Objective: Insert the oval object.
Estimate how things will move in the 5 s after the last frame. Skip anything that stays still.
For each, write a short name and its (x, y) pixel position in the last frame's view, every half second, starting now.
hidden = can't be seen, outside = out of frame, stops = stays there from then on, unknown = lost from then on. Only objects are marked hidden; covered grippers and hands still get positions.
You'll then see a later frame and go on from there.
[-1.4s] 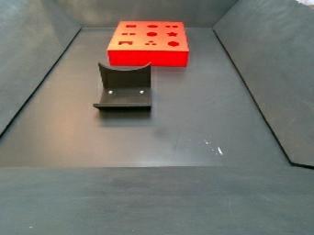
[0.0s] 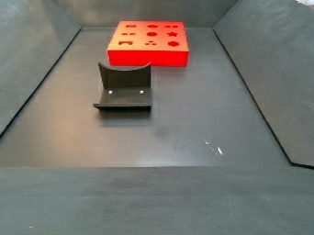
yellow oval peg: hidden (158, 0) (150, 3) (151, 5) (152, 7) (152, 8) (152, 9) (152, 10) (152, 11) (153, 12) (155, 12)

